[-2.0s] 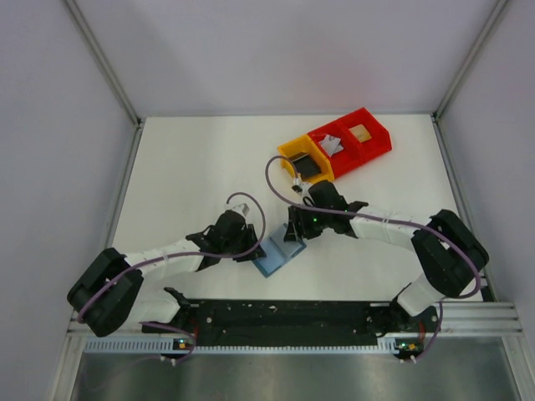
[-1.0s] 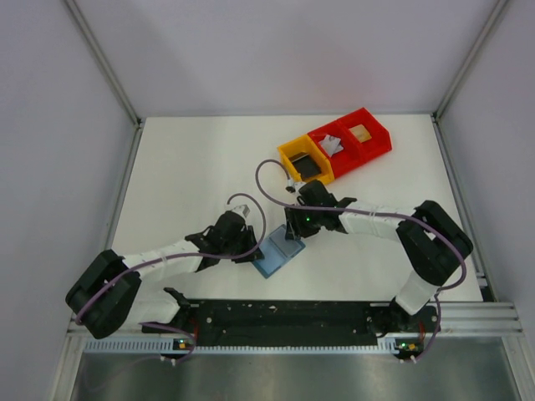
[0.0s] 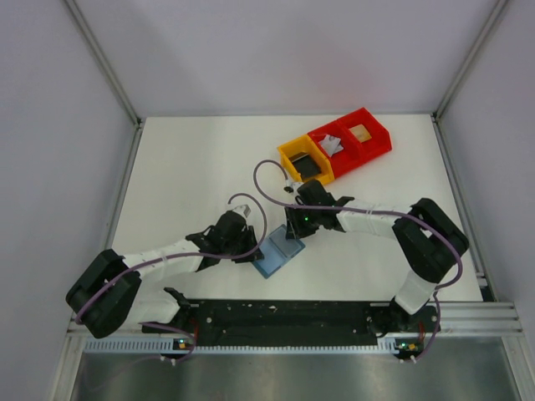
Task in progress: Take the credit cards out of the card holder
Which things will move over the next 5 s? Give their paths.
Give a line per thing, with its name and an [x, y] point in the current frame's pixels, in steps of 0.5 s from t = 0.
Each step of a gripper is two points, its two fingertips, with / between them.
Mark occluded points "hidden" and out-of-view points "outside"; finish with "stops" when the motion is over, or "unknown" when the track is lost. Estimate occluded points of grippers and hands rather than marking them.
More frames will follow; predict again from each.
robot's left gripper: [259, 258]/[264, 257] [259, 258]/[264, 257] [257, 258]/[262, 257] [244, 246]/[250, 244] [253, 256]/[258, 255] [256, 263]/[260, 262] stops
robot's right gripper: [286, 238]/[291, 236] [287, 238]/[288, 238] [273, 247]/[274, 246] [263, 256]/[265, 254] [282, 234]/[289, 230] [285, 236]/[292, 233] [286, 236]/[290, 234] [287, 237]/[289, 236] [285, 235]/[285, 235] [279, 239]/[281, 237] [287, 232]/[295, 229]

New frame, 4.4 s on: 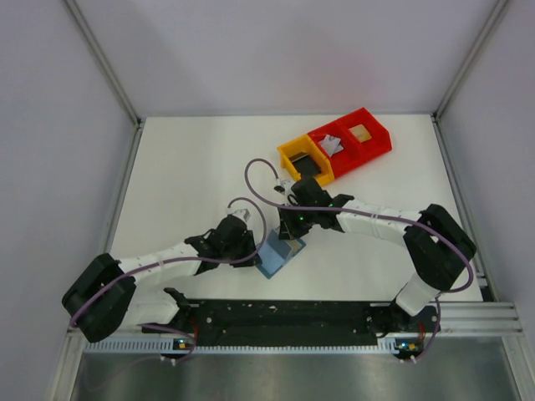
robot's left gripper: [257, 263]/[262, 262] [257, 263]/[262, 262] [262, 252]/[267, 252] [264, 258]/[268, 257] [265, 258]/[269, 258] [264, 259]/[268, 258] [264, 259]/[268, 259] [257, 260]/[261, 259] [263, 255]/[267, 254] stops
robot's right gripper: [279, 239]/[280, 238] [285, 235]/[292, 231] [286, 232]/[295, 227] [285, 239]/[293, 235] [285, 240]/[292, 236] [286, 240]/[288, 239] [275, 242]/[278, 241] [278, 236]/[284, 232] [286, 236]/[291, 233] [286, 239]/[289, 237] [285, 240]/[287, 239]

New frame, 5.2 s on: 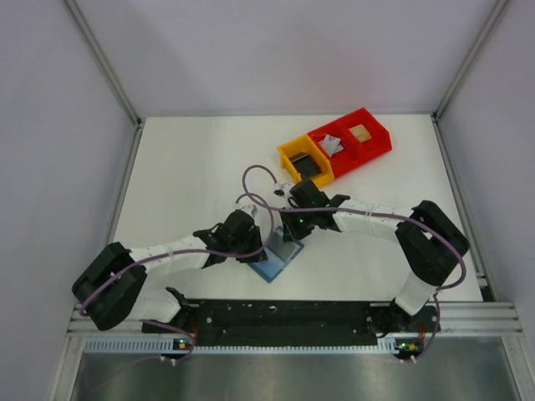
robot's left gripper: [264, 259]/[268, 258] [262, 259]/[266, 259] [253, 256]/[257, 255] [254, 256]/[258, 255] [260, 262]/[263, 262] [261, 262]/[264, 261] [261, 262]/[265, 261] [261, 262]/[265, 261] [261, 257]/[266, 257] [272, 252]/[276, 252] [270, 256]/[274, 255]
robot's right gripper: [284, 240]/[285, 239] [277, 245]/[279, 244] [269, 253]/[272, 251] [271, 244]/[275, 241] [274, 246]/[277, 245] [274, 248]/[276, 247] [274, 250]/[275, 250] [277, 248]/[277, 248] [282, 247]/[282, 247] stops

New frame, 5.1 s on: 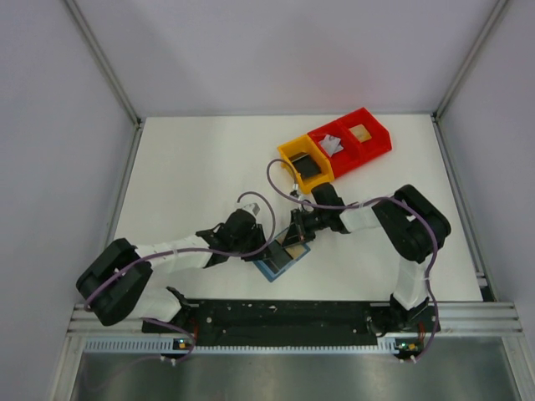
black credit card: [278, 255] [278, 255] [280, 253] [280, 253] [280, 253] [281, 252] [283, 251] [289, 245] [291, 237] [292, 228] [291, 222]
robot's left gripper: [270, 257]/[273, 256] [270, 257]/[273, 257] [270, 257]/[273, 257] [270, 257]/[273, 257] [270, 257]/[273, 257] [270, 257]/[273, 257] [270, 257]/[273, 257] [270, 257]/[273, 257] [262, 259]/[271, 258] [249, 237]/[270, 230] [255, 224]/[272, 212]
robot's right gripper: [282, 246]/[282, 246] [282, 246]/[283, 246] [285, 244]/[285, 244] [285, 243]/[286, 243] [282, 245]/[283, 246] [286, 243]/[286, 243] [283, 244]/[284, 245] [288, 242]/[288, 242] [300, 224]/[300, 224] [299, 217]/[299, 217] [287, 228]/[287, 228]

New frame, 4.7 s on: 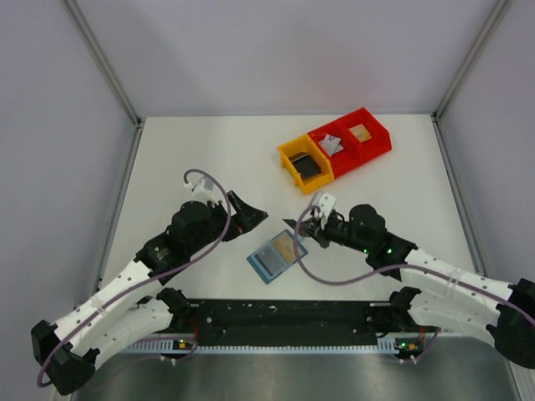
black credit card: [292, 224] [290, 220] [289, 216] [288, 218] [277, 224] [283, 215] [285, 207] [288, 211] [290, 214] [298, 203] [320, 170]
robot's left gripper: [247, 224]/[265, 214] [263, 224]/[276, 212] [272, 221]/[279, 214] [281, 211]/[281, 211] [270, 217]/[270, 217] [270, 204]/[270, 204] [274, 200]/[274, 200] [273, 204]/[273, 204] [280, 210]/[280, 210] [274, 208]/[274, 203] [248, 212]/[260, 208]
robot's right gripper: [298, 225]/[298, 225] [284, 225]/[284, 225] [284, 222]/[284, 222] [283, 226]/[283, 226] [299, 219]/[318, 203] [293, 228]/[304, 222] [286, 228]/[295, 223] [289, 219]/[298, 213] [289, 216]/[294, 212] [298, 206]/[298, 206] [328, 158]/[328, 158]

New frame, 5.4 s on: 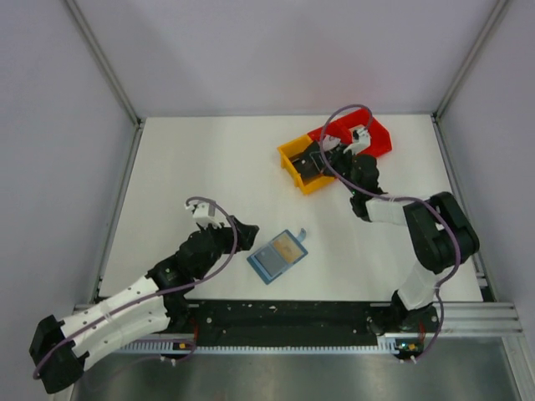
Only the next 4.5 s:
blue card holder: [278, 256] [278, 256] [278, 256] [278, 256] [278, 256] [278, 256] [278, 255] [284, 248] stops
black credit card: [311, 159] [307, 166] stops
robot's left gripper: [237, 229]/[257, 227] [238, 234]/[259, 233] [239, 237]/[260, 235] [238, 246]/[258, 242] [230, 249]/[248, 244] [217, 250]/[234, 242] [212, 251]/[229, 242] [213, 251]/[230, 243] [219, 252]/[237, 245] [241, 253]/[255, 250]
robot's right gripper: [313, 153]/[313, 153] [310, 160]/[310, 160] [306, 163]/[314, 165] [308, 168]/[323, 166] [279, 241]/[287, 231] [262, 267]/[269, 255] [264, 265]/[271, 255] [272, 255]/[272, 255] [293, 231]/[293, 231] [303, 228]/[310, 224]

